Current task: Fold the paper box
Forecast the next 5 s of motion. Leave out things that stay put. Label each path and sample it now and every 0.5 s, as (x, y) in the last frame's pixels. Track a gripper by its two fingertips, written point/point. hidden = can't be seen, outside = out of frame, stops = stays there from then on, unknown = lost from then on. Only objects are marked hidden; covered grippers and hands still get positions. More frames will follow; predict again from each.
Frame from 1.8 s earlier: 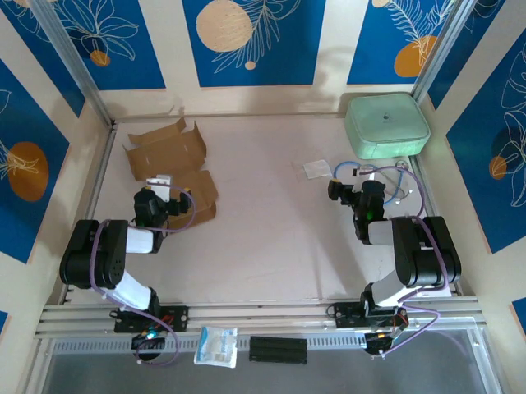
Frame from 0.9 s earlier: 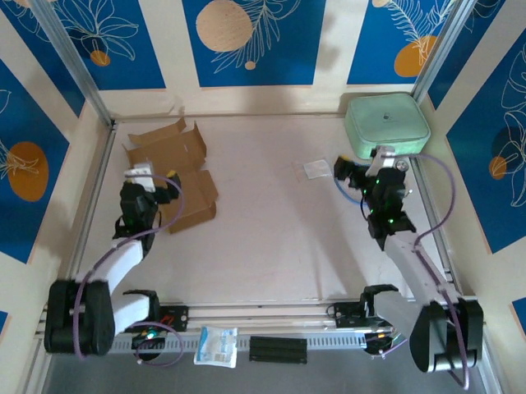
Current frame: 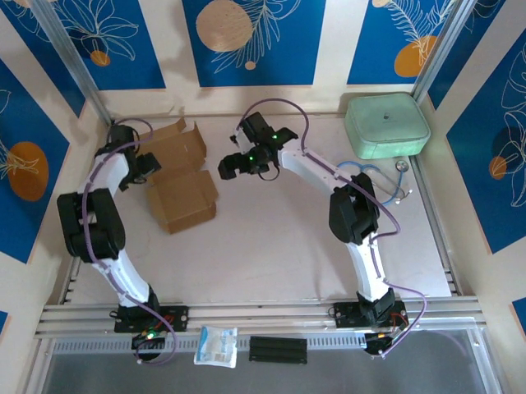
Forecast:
brown cardboard box: (174, 175) (174, 175) (174, 175) (175, 175) (182, 178) (210, 192) (231, 198) (242, 193) (256, 195) stops
robot's left gripper: (130, 183)/(153, 170) (126, 163)/(137, 156) (124, 167)/(132, 164) (127, 164)/(129, 163) (139, 168)/(140, 168) (166, 183)/(171, 181) (166, 178)/(183, 170) (187, 176)/(187, 176) (210, 158)/(210, 158) (212, 162)/(213, 162) (212, 162)/(213, 162)
robot's right gripper: (225, 175)/(248, 170) (236, 183)/(259, 176) (241, 177)/(264, 169) (253, 177)/(277, 168) (257, 174)/(281, 165) (257, 174)/(282, 167) (254, 177)/(279, 168) (254, 180)/(279, 171) (251, 176)/(261, 147) (267, 155)/(269, 134) (265, 150)/(265, 147)

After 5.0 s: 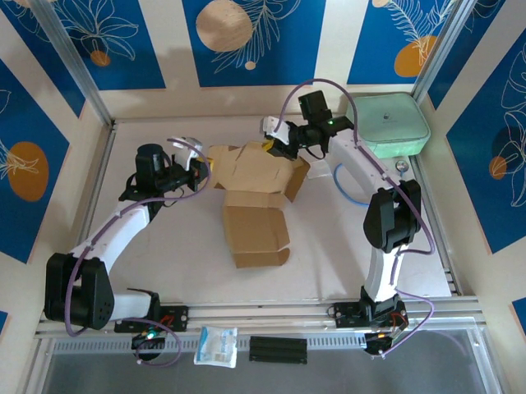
robot's left gripper: (213, 162)/(213, 162) (203, 155)/(211, 150) (231, 158)/(237, 150) (237, 158)/(240, 153) (237, 158)/(239, 155) (232, 161)/(239, 153) (224, 187)/(233, 186) (230, 178)/(243, 179) (240, 184)/(248, 185) (239, 189)/(250, 190) (250, 196)/(259, 195)
robot's right gripper: (265, 150)/(265, 147) (257, 155)/(257, 154) (255, 151)/(255, 149) (256, 156)/(256, 154) (261, 159)/(261, 153) (263, 155)/(263, 154) (265, 153)/(265, 152) (269, 153)/(269, 152) (273, 156)/(273, 156) stops

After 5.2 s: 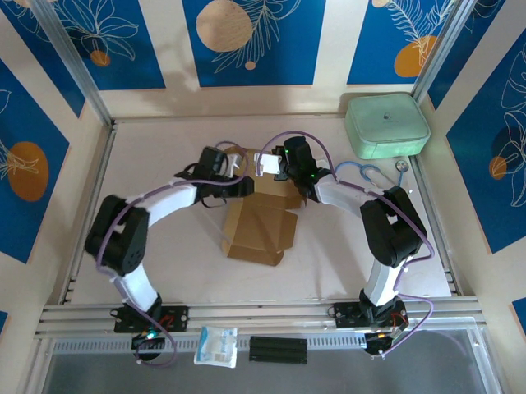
brown cardboard box: (261, 203) (261, 203) (259, 192) (262, 190) (262, 192) (261, 195) (261, 197) (262, 190) (263, 188) (263, 194) (261, 195)
robot's left gripper: (240, 189)/(252, 188) (213, 156)/(227, 155) (224, 166)/(225, 165) (237, 171)/(237, 171) (241, 195)/(243, 193) (206, 141)/(219, 139) (218, 156)/(228, 155) (226, 155)/(227, 155) (231, 161)/(231, 161) (236, 170)/(236, 169) (234, 182)/(240, 179)
robot's right gripper: (273, 155)/(273, 155) (272, 156)/(272, 156) (267, 144)/(267, 143) (262, 142)/(262, 142) (267, 153)/(267, 153) (266, 153)/(266, 153) (265, 154)/(265, 154) (264, 145)/(264, 145) (262, 145)/(262, 145) (265, 154)/(265, 154) (263, 161)/(263, 161)

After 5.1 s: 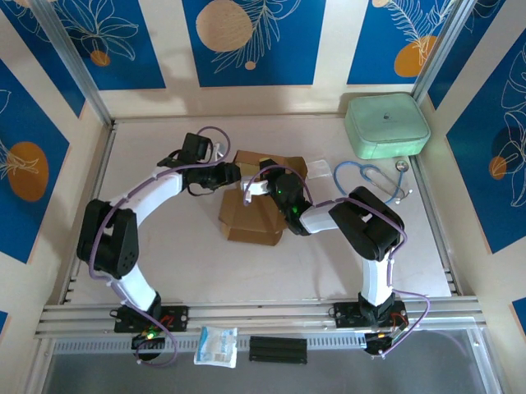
robot's left gripper: (231, 181)/(241, 178) (207, 156)/(223, 163) (226, 170)/(237, 180) (238, 169)/(246, 176) (240, 169)/(242, 170) (244, 168)/(245, 168) (244, 168)/(245, 168) (243, 169)/(244, 170) (239, 172)/(247, 176) (231, 173)/(244, 178) (231, 142)/(247, 140)
robot's right gripper: (263, 161)/(263, 161) (263, 161)/(263, 161) (263, 161)/(263, 161) (263, 161)/(263, 161) (264, 161)/(264, 161) (267, 160)/(267, 160) (262, 188)/(268, 164) (280, 161)/(297, 147) (276, 148)/(291, 147) (284, 145)/(301, 148) (272, 162)/(293, 170)

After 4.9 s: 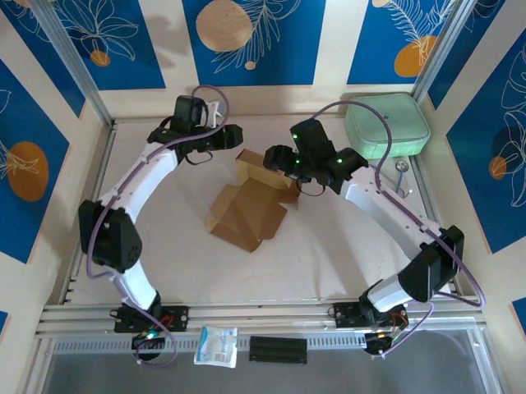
robot's left gripper: (227, 140)/(242, 138) (236, 157)/(252, 153) (234, 167)/(248, 163) (227, 159)/(245, 155) (235, 186)/(251, 187) (250, 217)/(260, 217) (252, 217)/(261, 217) (252, 217)/(261, 217) (254, 216)/(262, 217) (253, 216)/(264, 217) (233, 164)/(247, 163)
robot's right gripper: (270, 160)/(289, 167) (272, 166)/(290, 175) (270, 165)/(284, 173) (287, 158)/(305, 163) (272, 192)/(289, 195) (273, 185)/(291, 189) (276, 182)/(300, 187) (274, 176)/(293, 179) (264, 180)/(280, 185) (264, 183)/(280, 187) (286, 157)/(308, 159)

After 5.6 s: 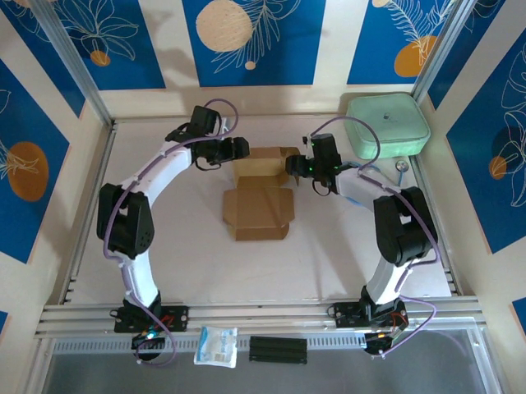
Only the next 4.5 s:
robot's left gripper: (229, 157)/(247, 153) (235, 160)/(250, 155) (236, 161)/(251, 156) (226, 157)/(243, 154) (280, 202)/(281, 202) (283, 211)/(283, 211) (283, 209)/(283, 209) (283, 208)/(283, 208) (277, 208)/(285, 208) (235, 180)/(250, 176)
robot's right gripper: (290, 164)/(306, 164) (294, 166)/(299, 167) (292, 165)/(298, 167) (292, 167)/(298, 168) (295, 168)/(299, 169) (296, 172)/(299, 172) (299, 169)/(301, 170) (294, 172)/(296, 173) (294, 180)/(295, 180) (294, 180)/(295, 180)

